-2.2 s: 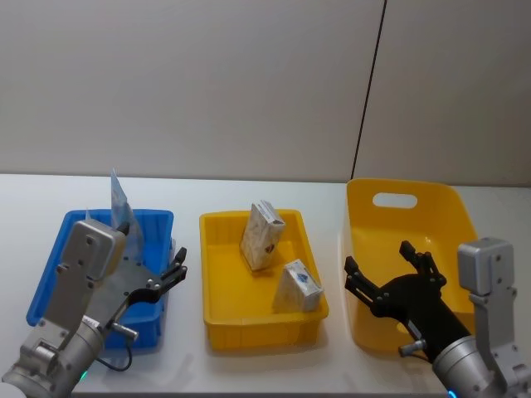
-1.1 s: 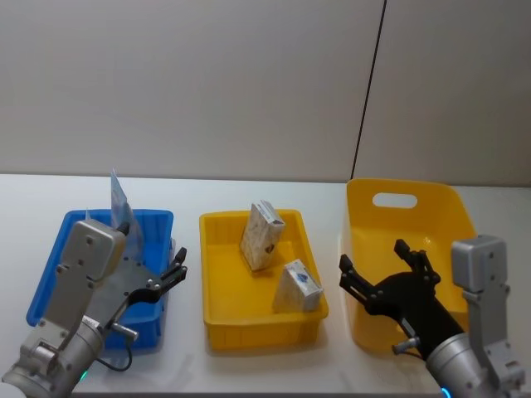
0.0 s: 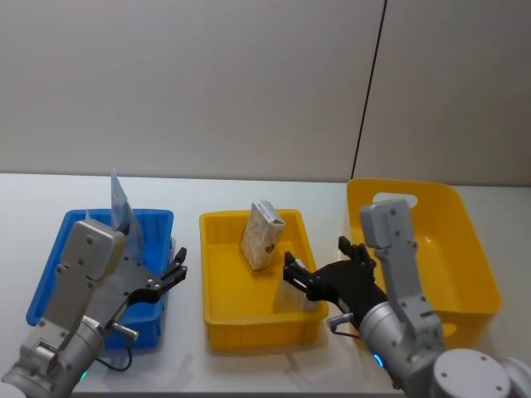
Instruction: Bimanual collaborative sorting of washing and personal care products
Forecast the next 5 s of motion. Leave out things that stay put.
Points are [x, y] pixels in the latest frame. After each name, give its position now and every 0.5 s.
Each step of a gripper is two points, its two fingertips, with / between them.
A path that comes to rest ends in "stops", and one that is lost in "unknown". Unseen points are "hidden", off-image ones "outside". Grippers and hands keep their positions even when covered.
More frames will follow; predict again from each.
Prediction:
small white patterned box with blue logo: [298, 291] [298, 291] [298, 291] [298, 291] [298, 291] [296, 291] [291, 288] [294, 278] [306, 249] [326, 206] [356, 212]
robot's right gripper: [286, 256]/[338, 240] [273, 275]/[323, 259] [275, 288]/[325, 272] [282, 292]/[331, 277] [278, 295]/[326, 279] [274, 295]/[317, 279] [280, 293]/[300, 285] [284, 285]/[299, 279] [290, 254]/[306, 248] [314, 205]/[331, 199] [368, 190]/[386, 186]

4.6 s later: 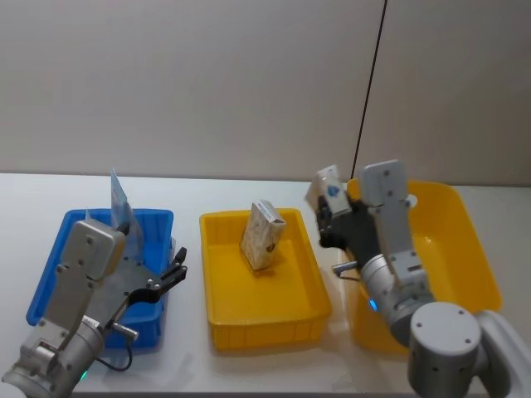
small white patterned box with blue logo: [329, 197] [362, 216] [395, 234] [406, 262] [402, 297] [400, 311] stops
robot's left gripper: [129, 226]/[182, 253] [129, 226]/[182, 253] [129, 226]/[182, 253] [129, 226]/[182, 253] [129, 226]/[182, 253] [109, 226]/[165, 251] [71, 229]/[130, 248] [64, 235]/[120, 250] [70, 239]/[123, 253] [72, 247]/[121, 259] [82, 252]/[109, 259]
robot's right gripper: [325, 197]/[342, 192] [380, 195]/[398, 191] [401, 222]/[419, 220] [392, 232]/[432, 226] [382, 224]/[435, 215] [379, 219]/[432, 209] stops

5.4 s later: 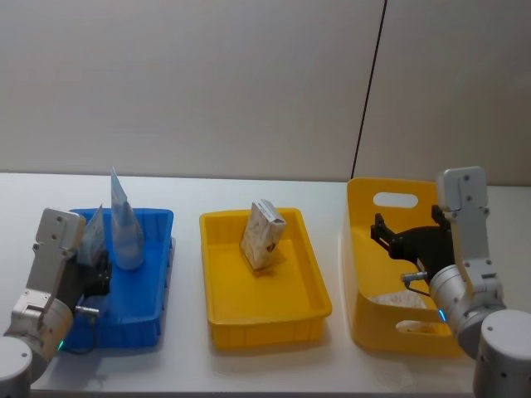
light blue refill pouch: [94, 266] [92, 235] [97, 197] [136, 180] [190, 174] [221, 172] [228, 171] [236, 171] stops
robot's left gripper: [87, 249]/[104, 253] [85, 217]/[100, 221] [88, 181]/[104, 185] [132, 165]/[147, 171] [201, 157]/[214, 165] [228, 156]/[241, 165] [236, 156]/[249, 165] stops
robot's right gripper: [378, 217]/[432, 207] [378, 217]/[432, 207] [378, 217]/[432, 207] [378, 217]/[432, 207] [378, 216]/[432, 207] [368, 217]/[421, 205] [334, 221]/[385, 200] [294, 228]/[340, 196] [268, 236]/[306, 194] [259, 236]/[291, 190] [250, 233]/[280, 186]

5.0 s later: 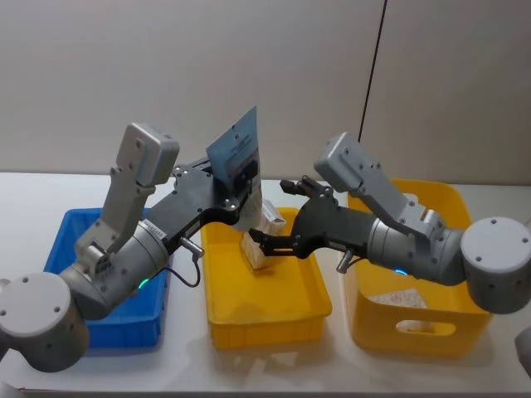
light blue refill pouch: [238, 171] [238, 171] [238, 171] [237, 173] [237, 182] [243, 183] [264, 171] [299, 153] [335, 179] [372, 205] [404, 231]
robot's left gripper: [239, 156]/[253, 165] [239, 156]/[253, 165] [239, 156]/[253, 165] [239, 156]/[252, 165] [232, 149]/[263, 170] [222, 143]/[271, 177] stops
robot's right gripper: [250, 233]/[280, 186] [241, 229]/[269, 182] [227, 229]/[254, 185] [220, 219]/[239, 191] [217, 214]/[231, 195] [223, 205]/[231, 195] [247, 185]/[253, 180] [286, 167]/[292, 164] [333, 172]/[338, 171] [386, 196]/[391, 196] [404, 223]/[429, 222]

